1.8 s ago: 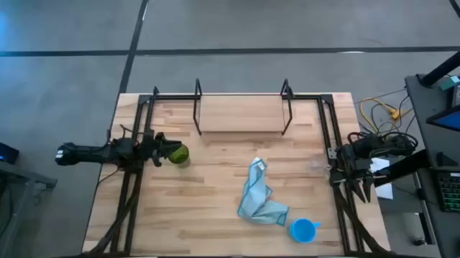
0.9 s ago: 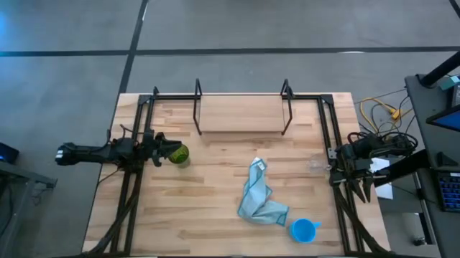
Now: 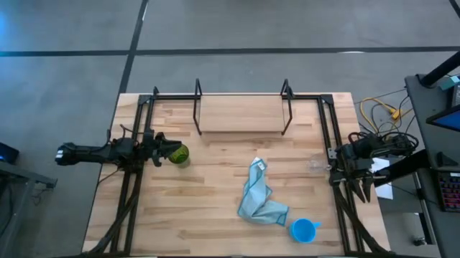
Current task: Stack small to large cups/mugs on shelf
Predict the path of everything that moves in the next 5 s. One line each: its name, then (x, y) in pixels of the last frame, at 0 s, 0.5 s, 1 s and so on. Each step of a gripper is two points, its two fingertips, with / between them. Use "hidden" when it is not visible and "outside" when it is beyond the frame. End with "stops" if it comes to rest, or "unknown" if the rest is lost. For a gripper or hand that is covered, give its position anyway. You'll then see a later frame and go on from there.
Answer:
robot's left gripper: (181, 144)/(181, 146) (181, 144)/(181, 146) (182, 144)/(182, 146) (179, 141)/(179, 144) (171, 138)/(172, 142) (172, 129)/(173, 133) (172, 130)/(173, 134) (171, 130)/(172, 134) stops
robot's right gripper: (369, 203)/(366, 203) (369, 203)/(366, 203) (369, 203)/(366, 203) (361, 198)/(358, 197) (334, 170)/(331, 170) (387, 178)/(383, 178) (374, 196)/(370, 196) (325, 191)/(321, 191) (292, 194)/(288, 193) (269, 148)/(270, 146) (260, 147)/(261, 145)

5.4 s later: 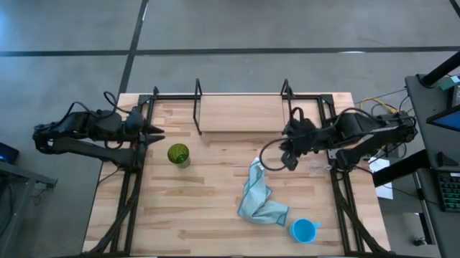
green cup: (179, 156) (179, 156) (179, 156) (179, 156) (183, 156) (192, 156) (210, 123) (208, 104) hidden hidden hidden
robot's left gripper: (170, 134)/(171, 138) (175, 145)/(176, 149) (180, 157)/(181, 161) (184, 162)/(185, 166) (185, 164)/(185, 166) (193, 162)/(193, 162) (215, 123)/(215, 123) (211, 111)/(211, 111) stops

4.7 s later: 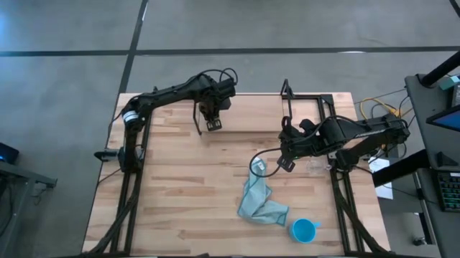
robot's left gripper: (213, 116)/(213, 116) (211, 115)/(211, 115) (212, 114)/(212, 116) (215, 111)/(216, 115) (220, 110)/(221, 114) (227, 135)/(228, 139) (236, 148)/(236, 152) (235, 146)/(235, 150) (234, 146)/(234, 150) (234, 146)/(234, 151) (232, 149)/(232, 153)
robot's right gripper: (284, 147)/(285, 145) (284, 147)/(285, 145) (284, 147)/(285, 145) (284, 146)/(285, 144) (295, 154)/(297, 152) (304, 187)/(305, 185) (302, 207)/(303, 205) (306, 220)/(307, 217) (303, 223)/(305, 218) (299, 223)/(301, 218) (298, 221)/(299, 217)

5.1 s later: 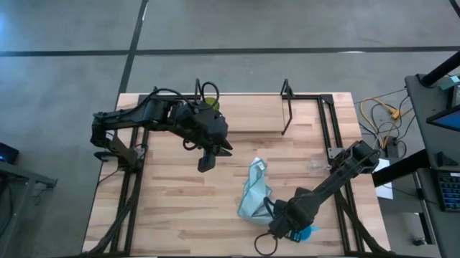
blue mug: (300, 228) (287, 205) (268, 164) (253, 113) (245, 110) (238, 111) (238, 108) (243, 110) stops
robot's left gripper: (232, 149)/(232, 153) (231, 148)/(230, 153) (230, 148)/(230, 153) (230, 147)/(229, 152) (223, 143)/(222, 147) (219, 135)/(218, 140) stops
robot's right gripper: (298, 219)/(299, 216) (300, 211)/(300, 211) (277, 154)/(277, 154) (265, 101)/(265, 101) (254, 102)/(254, 102) (245, 104)/(245, 104) (245, 98)/(245, 98) (250, 103)/(250, 103) (251, 106)/(251, 106) stops

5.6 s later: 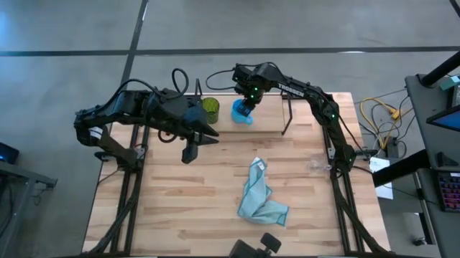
robot's right gripper: (248, 108)/(250, 106) (246, 107)/(248, 104) (246, 104)/(248, 101) (270, 119)/(272, 117) (302, 140)/(305, 139) (310, 160)/(313, 159) (313, 166)/(316, 165) (312, 167)/(315, 166) (301, 164)/(301, 164) (278, 127)/(278, 127) (275, 108)/(275, 108)

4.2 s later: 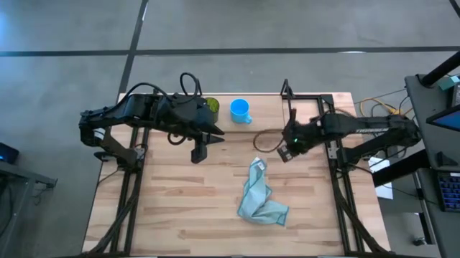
robot's right gripper: (288, 152)/(288, 152) (273, 118)/(273, 118) (269, 109)/(269, 109) (268, 115)/(268, 115) (266, 115)/(266, 115) (266, 112)/(266, 112) (265, 112)/(265, 112) (261, 111)/(263, 110) (261, 111)/(264, 110) (265, 111)/(267, 110) (273, 117)/(273, 117)

